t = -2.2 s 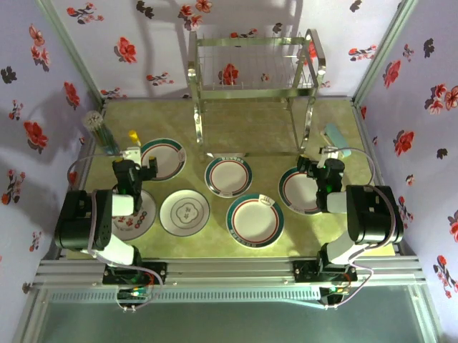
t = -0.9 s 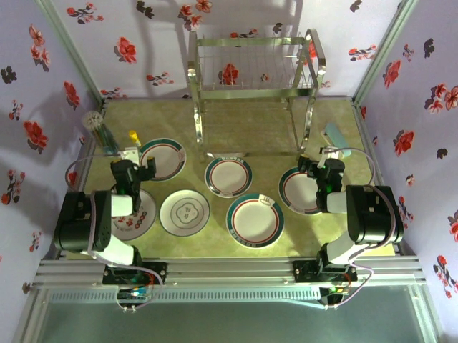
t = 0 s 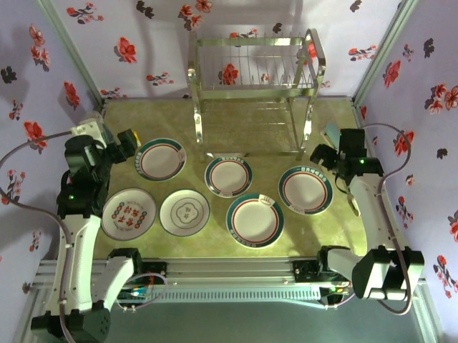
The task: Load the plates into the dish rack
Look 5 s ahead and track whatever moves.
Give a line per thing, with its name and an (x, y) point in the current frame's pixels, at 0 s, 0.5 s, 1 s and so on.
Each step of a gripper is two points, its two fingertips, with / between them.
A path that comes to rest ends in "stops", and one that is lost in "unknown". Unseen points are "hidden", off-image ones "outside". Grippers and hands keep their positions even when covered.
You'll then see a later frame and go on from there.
robot's left gripper: (96, 141)/(125, 131) (125, 142)/(152, 135) (142, 139)/(169, 135) (140, 139)/(167, 134) stops
robot's right gripper: (319, 156)/(343, 169) (321, 196)/(340, 216) (316, 197)/(328, 217) (315, 199)/(324, 216) (315, 202)/(323, 217) (318, 206)/(323, 217) (317, 203)/(320, 211) (316, 200)/(319, 207) (317, 202)/(319, 206) (319, 200)/(319, 201) (323, 200)/(324, 201)

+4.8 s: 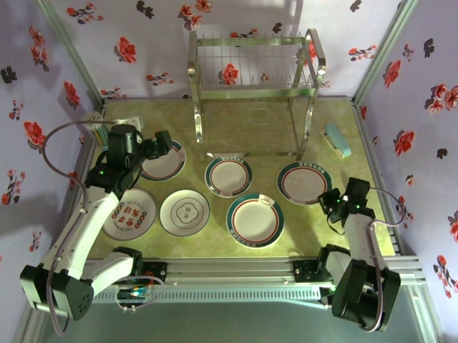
green-rimmed plate: (305, 184) (310, 189) (317, 180) (327, 164) (340, 137) (353, 109) (341, 79) (321, 39) (309, 31) (305, 35) (300, 39)
robot's left gripper: (138, 141)/(164, 134) (138, 143)/(164, 136) (135, 142)/(163, 137) (133, 143)/(161, 138) (129, 135)/(158, 131) (125, 132)/(156, 128) (124, 129)/(155, 125) (124, 129)/(154, 125) (123, 132)/(154, 128) stops
robot's right gripper: (321, 200)/(321, 201) (327, 202)/(328, 203) (335, 191)/(336, 192) (348, 175)/(349, 175) (357, 153)/(358, 154) (379, 119)/(380, 119) (364, 89)/(366, 89) (346, 50)/(347, 50) (320, 44)/(321, 44) (324, 38)/(325, 38) (313, 46)/(314, 46)

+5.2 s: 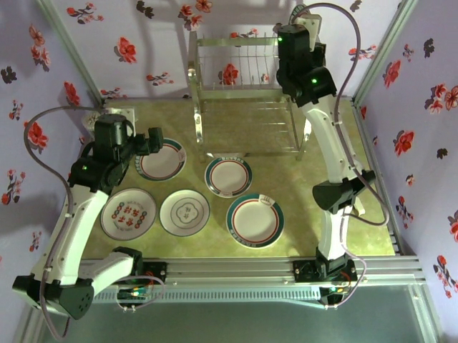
green-rimmed plate: (298, 41) (298, 40) (308, 34) (310, 36) (305, 43) (301, 47) (301, 47) (302, 47) (306, 48) stops
robot's right gripper: (314, 47)/(315, 47) (314, 46)/(315, 46) (321, 43)/(322, 43) (323, 43)/(324, 44) (318, 50)/(319, 50) (313, 56)/(314, 57) (311, 56)/(312, 56) (311, 61)/(314, 61) (308, 64)/(317, 66) (310, 53)/(332, 59) (325, 81)/(361, 88)

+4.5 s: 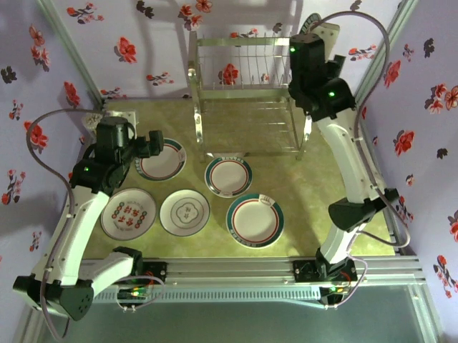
large green-rimmed plate: (255, 221) (255, 221) (255, 221) (255, 221) (255, 221) (255, 221) (255, 221) (255, 221) (253, 218) (253, 215) (258, 210)
robot's left gripper: (125, 136)/(156, 134) (123, 134)/(154, 131) (124, 155)/(154, 152) (136, 188)/(163, 182) (166, 191)/(189, 184) (171, 186)/(192, 176) stops
robot's right gripper: (310, 52)/(335, 59) (325, 84)/(361, 91) (309, 138)/(339, 145) (288, 176)/(310, 186) (284, 207)/(299, 216) (278, 215)/(289, 221) (278, 218)/(286, 223) (277, 219)/(284, 223) (277, 218)/(279, 219) (277, 215)/(278, 216) (281, 215)/(282, 215)

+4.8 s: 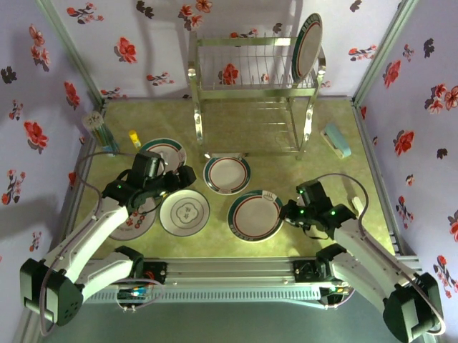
large green-rimmed plate: (256, 216) (262, 197) (268, 175) (281, 128) (294, 81) (312, 43) (304, 31) (280, 39) (277, 36) (274, 40) (279, 38)
robot's left gripper: (172, 186)/(193, 176) (168, 186)/(189, 175) (165, 170)/(189, 160) (146, 152)/(172, 143) (140, 144)/(167, 136) (140, 144)/(167, 136) (140, 144)/(167, 137) (140, 146)/(167, 139) (140, 149)/(167, 142) stops
robot's right gripper: (280, 215)/(281, 215) (283, 199)/(284, 199) (293, 171)/(294, 171) (301, 133)/(303, 133) (322, 86)/(323, 87) (336, 54)/(338, 54) (322, 35)/(324, 36) (297, 41)/(299, 41) stops

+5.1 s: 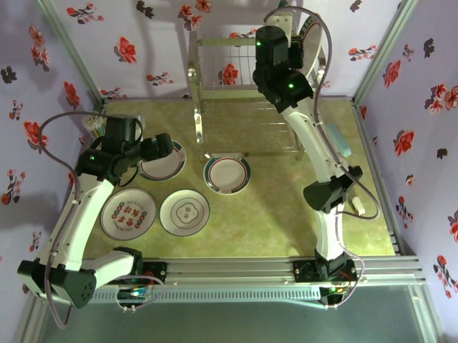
large green-rimmed plate: (280, 37) (283, 36) (284, 36) (280, 39) (282, 40) (280, 45) (283, 47) (287, 48) stops
robot's left gripper: (139, 149)/(166, 142) (139, 149)/(166, 142) (139, 149)/(166, 142) (139, 149)/(166, 142) (138, 152)/(165, 145) (138, 154)/(165, 147) (136, 153)/(164, 147) (136, 153)/(163, 147) (136, 154)/(163, 147) (137, 177)/(163, 168) (146, 223)/(166, 206)
robot's right gripper: (296, 38)/(297, 38) (303, 37)/(304, 37) (298, 40)/(299, 40) (292, 39)/(293, 39) (292, 41)/(293, 41) (289, 49)/(290, 49) (289, 50)/(296, 50) (303, 38)/(317, 41) (302, 51)/(342, 59) (280, 154)/(309, 156) (265, 180)/(288, 185)

